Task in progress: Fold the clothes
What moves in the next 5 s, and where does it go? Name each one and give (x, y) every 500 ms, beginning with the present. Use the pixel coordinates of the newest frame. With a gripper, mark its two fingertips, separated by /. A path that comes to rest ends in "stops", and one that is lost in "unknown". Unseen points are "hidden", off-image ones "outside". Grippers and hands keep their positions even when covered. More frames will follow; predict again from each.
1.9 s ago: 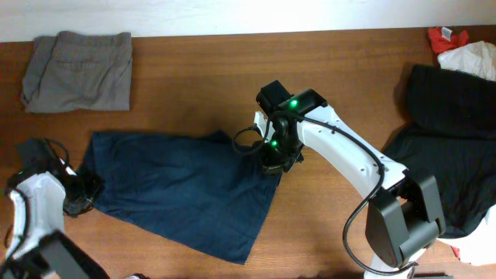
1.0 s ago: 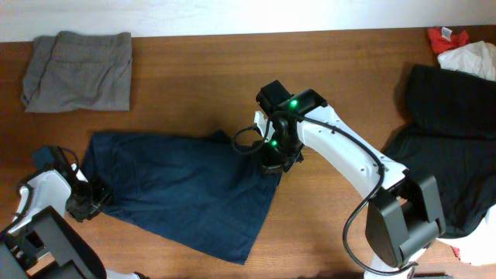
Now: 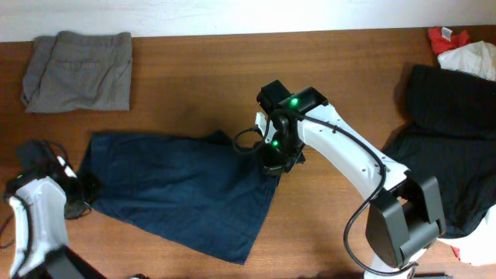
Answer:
navy blue shorts: (188, 188) (174, 189) (165, 191) (164, 191) (164, 191) (164, 191) (164, 191) (200, 182) (222, 177) stops
robot's left gripper: (95, 197)/(95, 197) (62, 176)/(62, 176) (37, 177)/(39, 175) (29, 184)/(43, 171) (57, 171)/(63, 165) (101, 178)/(101, 178) (96, 183)/(96, 183) (90, 192)/(103, 179) (111, 164)/(124, 152) (169, 164)/(171, 163) (139, 182)/(139, 182)
robot's right gripper: (264, 175)/(265, 175) (235, 204)/(236, 203) (231, 210)/(232, 210) (222, 233)/(250, 219) (226, 199)/(241, 193) (231, 184)/(233, 183) (252, 169)/(252, 169) (280, 153)/(280, 153) (338, 117)/(343, 118) (280, 166)/(280, 166) (286, 205)/(288, 205)

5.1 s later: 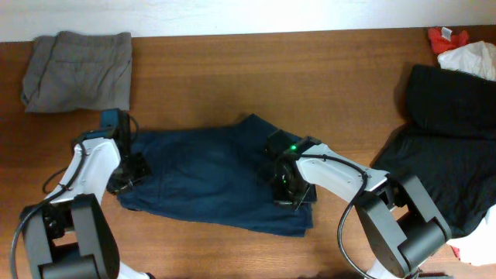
navy blue shorts: (225, 177) (225, 177) (225, 177) (225, 177) (225, 177) (225, 177) (224, 179) (224, 181) (223, 184) (222, 187) (222, 188)
robot's left gripper: (133, 185)/(133, 185) (124, 175)/(160, 161) (108, 193)/(143, 173) (118, 198)/(146, 181) (126, 200)/(144, 190) (129, 199)/(141, 192) (130, 198)/(140, 192) (129, 190)/(129, 190) (129, 187)/(129, 187) (118, 174)/(118, 174) (105, 180)/(120, 171)
robot's right gripper: (290, 209)/(290, 209) (280, 183)/(319, 184) (311, 209)/(349, 214) (305, 215)/(342, 221) (305, 215)/(342, 220) (299, 221)/(326, 221) (301, 219)/(309, 219) (306, 227)/(307, 227) (308, 226)/(309, 226) (300, 237)/(301, 237) (283, 246)/(317, 247)

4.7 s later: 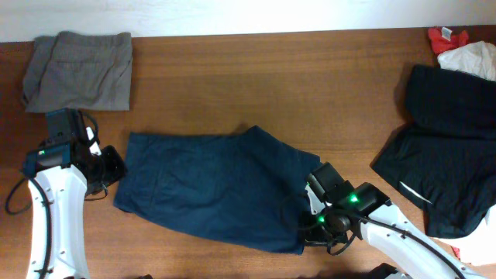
navy blue shorts: (222, 188) (222, 188) (222, 188) (220, 189) (217, 190) (214, 191) (216, 191) (224, 190) (225, 189) (198, 187) (197, 186)
robot's left gripper: (109, 179)/(120, 172) (117, 175)/(123, 171) (156, 184)/(156, 184) (140, 197)/(140, 197) (125, 207)/(125, 207) (84, 181)/(111, 152) (104, 190)/(127, 165) (137, 189)/(138, 188) (144, 194)/(144, 194) (110, 186)/(110, 186) (127, 156)/(127, 156)
robot's right gripper: (298, 240)/(306, 240) (283, 218)/(299, 216) (281, 223)/(282, 223) (283, 223)/(283, 223) (325, 195)/(325, 195) (322, 165)/(359, 175) (314, 175)/(352, 180) (302, 178)/(340, 179) (300, 176)/(338, 177) stops

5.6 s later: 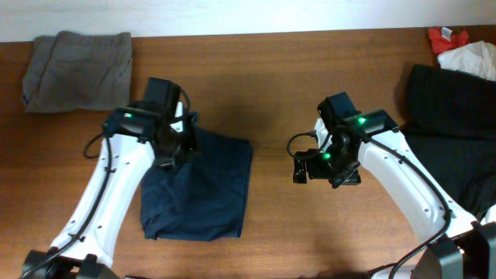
navy blue shorts: (197, 184) (199, 185) (199, 185) (199, 185) (198, 184) (198, 184) (213, 195) (222, 201) stops
robot's left gripper: (190, 153)/(190, 153) (219, 165)/(222, 164) (215, 173)/(235, 171) (144, 170)/(166, 156) (127, 190)/(150, 171) (129, 196)/(153, 175) (129, 196)/(153, 175) (136, 199)/(160, 178) (170, 155)/(170, 155) (214, 158)/(214, 158) (163, 144)/(163, 144)
robot's right gripper: (295, 180)/(331, 182) (295, 187)/(331, 188) (289, 182)/(323, 185) (233, 188)/(265, 179) (229, 193)/(243, 189) (231, 200)/(232, 199) (249, 211)/(250, 211) (265, 235)/(291, 229) (254, 163)/(254, 163) (245, 170)/(245, 170) (294, 154)/(294, 154)

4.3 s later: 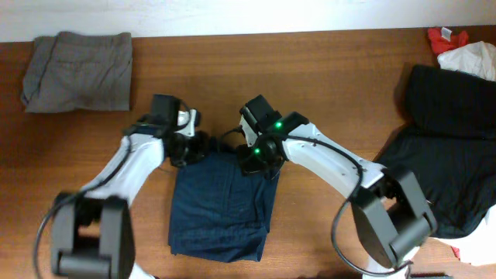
navy blue shorts: (222, 201) (222, 200) (222, 199) (222, 199) (234, 202) (246, 205) (258, 208) (245, 172) (222, 132) (167, 84) (137, 59)
robot's left gripper: (211, 153)/(211, 153) (196, 155)/(196, 155) (176, 162)/(176, 162) (202, 214)/(202, 214) (203, 233)/(203, 233) (167, 211)/(202, 198) (198, 224)/(228, 211) (216, 218)/(217, 218) (190, 129)/(190, 129) (130, 73)/(130, 73) (100, 55)/(100, 55)
robot's right gripper: (244, 170)/(244, 170) (262, 171)/(262, 171) (270, 163)/(270, 163) (240, 196)/(240, 196) (261, 217)/(262, 217) (281, 170)/(318, 173) (334, 145)/(368, 161) stops

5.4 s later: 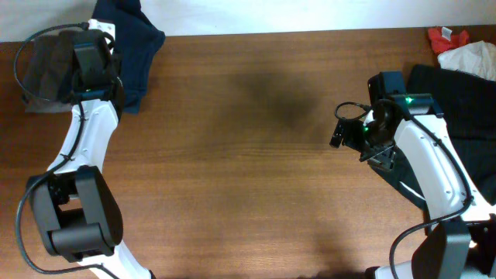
navy blue shorts: (119, 53) (97, 54) (88, 66) (85, 70) stops
robot's left gripper: (87, 47)/(87, 47) (60, 52)/(61, 52) (11, 57)/(55, 53) (47, 69)/(88, 62) (90, 128)/(127, 107) (134, 231)/(167, 209) (131, 184)/(171, 177) (145, 169)/(187, 178) (131, 173)/(174, 176) stops

